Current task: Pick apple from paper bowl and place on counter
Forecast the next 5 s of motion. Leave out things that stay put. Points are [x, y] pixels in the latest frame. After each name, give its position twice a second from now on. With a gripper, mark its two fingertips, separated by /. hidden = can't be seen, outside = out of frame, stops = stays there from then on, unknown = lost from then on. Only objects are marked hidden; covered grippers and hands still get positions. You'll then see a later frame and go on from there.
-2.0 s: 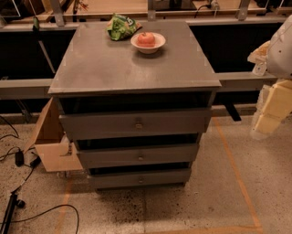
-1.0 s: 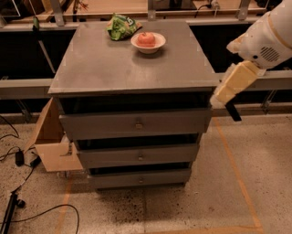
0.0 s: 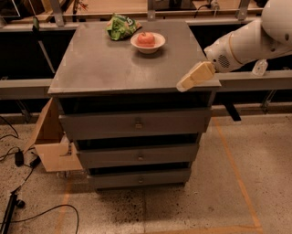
robot gripper: [180, 88]/[205, 50] [177, 85]/[203, 48] [168, 65]/[197, 38] [157, 46]/[188, 26] [148, 35]/[177, 20] [140, 32]/[168, 19] [135, 33]/[161, 20] [133, 36]/[159, 23] [131, 37]/[156, 23] [132, 39]/[153, 25] [130, 42]/[151, 28]

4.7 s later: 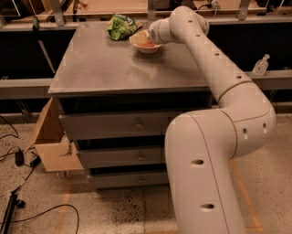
red apple: [146, 41] [146, 41] [146, 40] [146, 40] [146, 38] [146, 36] [146, 34] [146, 35] [144, 40] [143, 43] [144, 43]
robot gripper: [131, 40]/[152, 26] [130, 43]/[150, 28] [131, 43]/[149, 31] [132, 42]/[148, 32] [134, 40]/[149, 31] [134, 38]/[149, 29] [135, 37]/[149, 28] [134, 38]/[148, 28] [131, 42]/[148, 32] [130, 44]/[150, 34] [131, 44]/[152, 33]

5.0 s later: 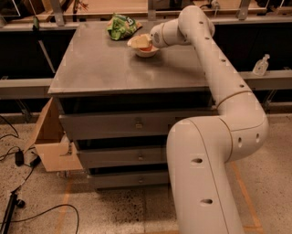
robot gripper: [131, 44]/[152, 33] [132, 43]/[155, 31] [132, 41]/[157, 28] [132, 39]/[158, 27] [136, 36]/[154, 28] [139, 34]/[152, 29] [137, 36]/[151, 30] [135, 39]/[151, 32] [135, 41]/[151, 34] [133, 43]/[150, 35] [132, 45]/[149, 37]

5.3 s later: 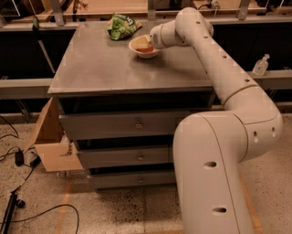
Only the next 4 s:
red apple: [145, 45] [147, 43] [152, 39] [163, 33] [172, 41] [168, 47] [165, 53] [160, 57] [159, 58]
robot gripper: [133, 46]/[149, 37] [135, 43]/[151, 35] [141, 36]/[156, 29] [151, 31]/[166, 23] [160, 38]/[174, 30] [157, 44]/[171, 36] [154, 50]/[167, 42] [147, 56]/[164, 47] [141, 60]/[167, 45]

